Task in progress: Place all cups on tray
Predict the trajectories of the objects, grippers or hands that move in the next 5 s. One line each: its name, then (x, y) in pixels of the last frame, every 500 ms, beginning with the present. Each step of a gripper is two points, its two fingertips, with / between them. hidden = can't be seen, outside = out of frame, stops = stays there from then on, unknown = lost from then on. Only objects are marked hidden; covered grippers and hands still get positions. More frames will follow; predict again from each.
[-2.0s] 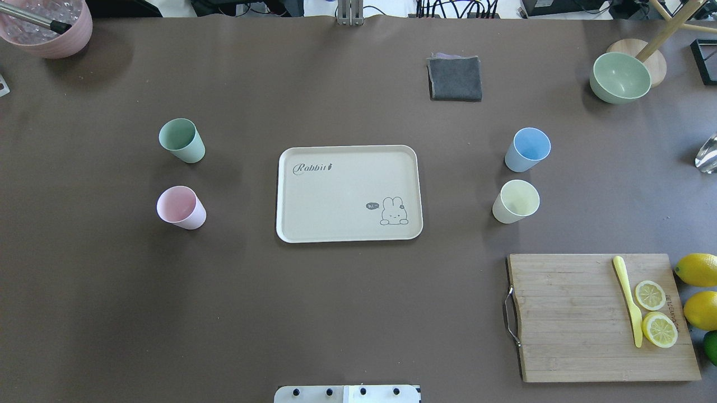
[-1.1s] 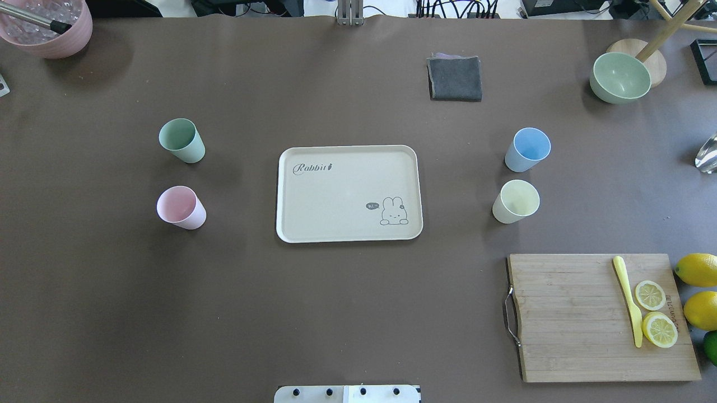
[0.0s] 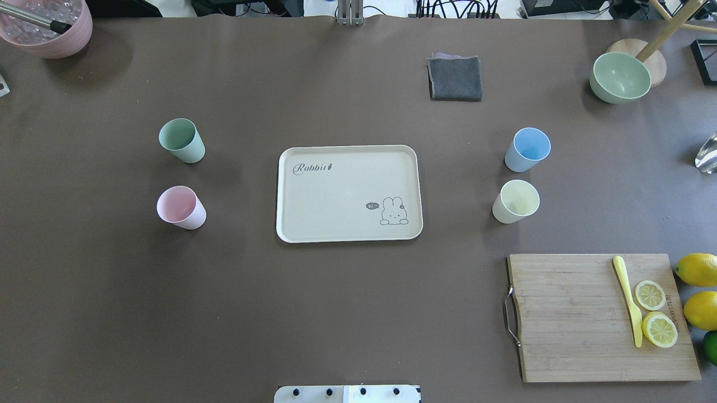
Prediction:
green cup: (181, 140) (181, 140) (181, 140) (181, 140) (181, 140) (181, 140) (182, 139) (191, 128) (224, 99) (271, 122) (304, 156)
robot's left gripper: outside outside outside (45, 92)/(84, 99) (120, 104)/(157, 108) (146, 115)/(179, 120) (162, 132)/(185, 136) (176, 127)/(177, 127) (207, 95)/(208, 95) (260, 112)/(261, 112) (288, 157)/(289, 157)
robot's right gripper: outside outside outside (682, 111)/outside (648, 120)/(692, 121) (644, 123)/(687, 124) (643, 124)/(687, 125) (641, 123)/(685, 126) (617, 133)/(659, 144) (583, 142)/(626, 155) (567, 137)/(609, 146)

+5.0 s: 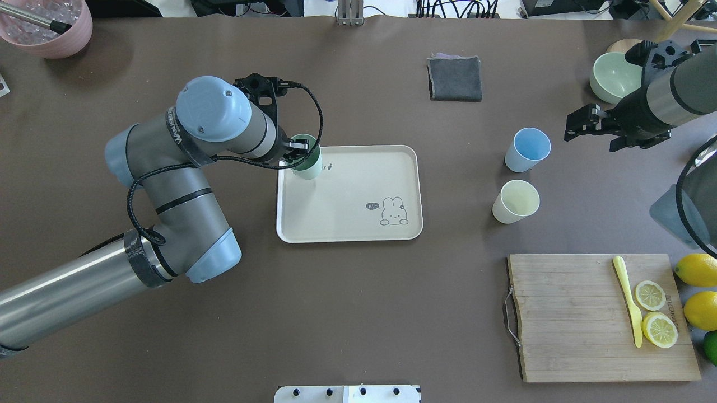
blue cup: (528, 149) (528, 149) (528, 149) (528, 149) (528, 149) (526, 149) (516, 145) (475, 115) (423, 123) (394, 148) (390, 158)
robot's left gripper: (288, 156)/(289, 156) (282, 158)/(283, 158) (270, 145)/(291, 144) (229, 104)/(272, 102) (209, 99)/(251, 98) (205, 97)/(248, 96) (180, 90)/(225, 90) (96, 129)/(141, 135) (68, 163)/(112, 166) (94, 173)/(136, 172) (112, 175)/(154, 172)
robot's right gripper: (567, 137)/(610, 147) (565, 132)/(608, 140) (566, 133)/(609, 140) (562, 134)/(601, 141) (545, 143)/(578, 148) (538, 154)/(565, 158) (533, 147)/(534, 147) (495, 119)/(496, 120) (439, 130)/(440, 131) (410, 153)/(411, 154) (402, 159)/(405, 160)

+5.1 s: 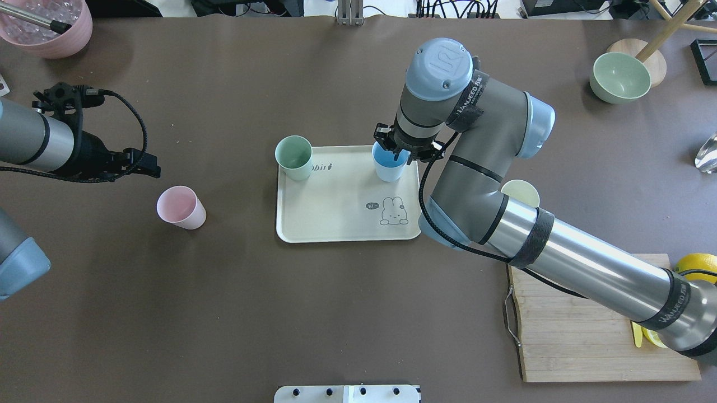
pink cup: (181, 207) (181, 207) (188, 201) (200, 191) (235, 172) (276, 178) (296, 185) (300, 195) (303, 206) stops
pale yellow cup: (516, 201) hidden hidden (516, 201) (516, 201) (516, 201) (516, 201) (516, 201) (510, 197) (488, 184) (452, 184)
robot's left gripper: (116, 177)/(158, 173) (136, 197)/(177, 196) (158, 209)/(179, 209) (184, 191)/(185, 191) (215, 167)/(217, 167) (262, 182)/(263, 182) (277, 188)/(278, 188) (283, 198)/(284, 198) (285, 209)/(287, 209) (293, 210)/(294, 210) (277, 193)/(298, 192)
robot's right gripper: (400, 158)/(406, 160) (393, 131)/(431, 142) (455, 109)/(500, 120) (527, 127)/(574, 133) (537, 160)/(582, 163) (517, 177)/(560, 181) (510, 191)/(551, 194) (516, 199)/(542, 202) (527, 199)/(528, 199) (507, 185)/(508, 185) (469, 185)/(471, 186)

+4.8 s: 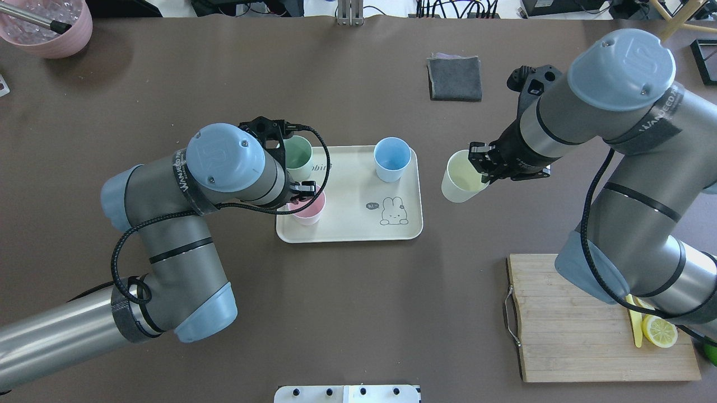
pale yellow cup: (465, 176) (428, 199) (408, 201) (395, 200) stops
robot's left gripper: (287, 199)/(294, 198) (257, 177)/(299, 173) (225, 152)/(270, 151) (218, 150)/(263, 149) (214, 151)/(259, 150) (188, 142)/(233, 143) (32, 111)/(78, 121) outside outside outside outside
robot's right gripper: (482, 180)/(484, 180) (445, 204)/(446, 204) (419, 206)/(420, 207) (413, 202)/(414, 203) (403, 196)/(414, 199) (412, 157)/(454, 168) (535, 119)/(583, 118) (705, 110)/outside outside outside outside

